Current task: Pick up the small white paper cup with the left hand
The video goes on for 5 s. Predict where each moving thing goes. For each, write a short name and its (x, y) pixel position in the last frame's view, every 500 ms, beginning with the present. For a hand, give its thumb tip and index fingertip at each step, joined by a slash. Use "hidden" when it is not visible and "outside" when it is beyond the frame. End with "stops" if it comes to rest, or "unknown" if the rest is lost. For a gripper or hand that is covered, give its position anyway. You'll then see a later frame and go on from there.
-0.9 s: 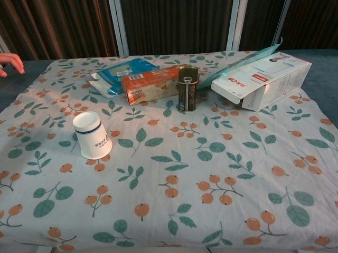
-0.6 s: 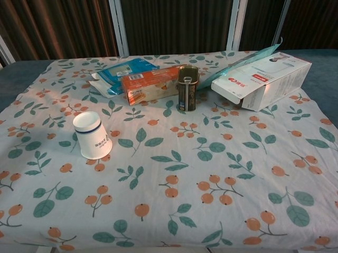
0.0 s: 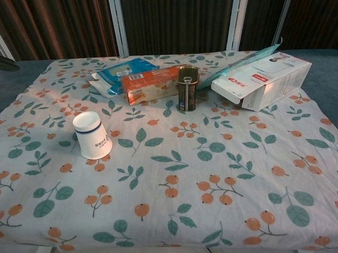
small white paper cup: (92, 135) (92, 135) (92, 135) (93, 135) (97, 129) (102, 117) (105, 127) (102, 131) stops
left robot hand: (0, 113)/(20, 68) (74, 136)/(112, 89) (79, 145)/(117, 111) (83, 144)/(118, 118) (90, 136)/(111, 120) (99, 121)/(112, 107) (101, 130)/(115, 114) (94, 126)/(114, 98) (87, 136)/(118, 98) (90, 143)/(125, 110) (96, 145)/(129, 118)

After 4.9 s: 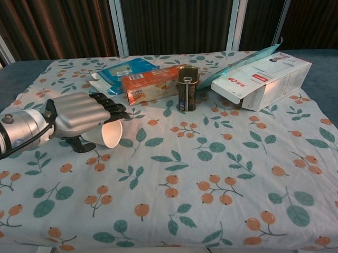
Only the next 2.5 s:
small white paper cup: (101, 131) (102, 129) (105, 123) (110, 106) (104, 111) (102, 114)
left robot hand: (96, 146)/(129, 118) (99, 141)/(125, 120) (104, 132)/(123, 116) (111, 112)/(125, 93) (106, 112)/(114, 91) (104, 115)/(111, 84)

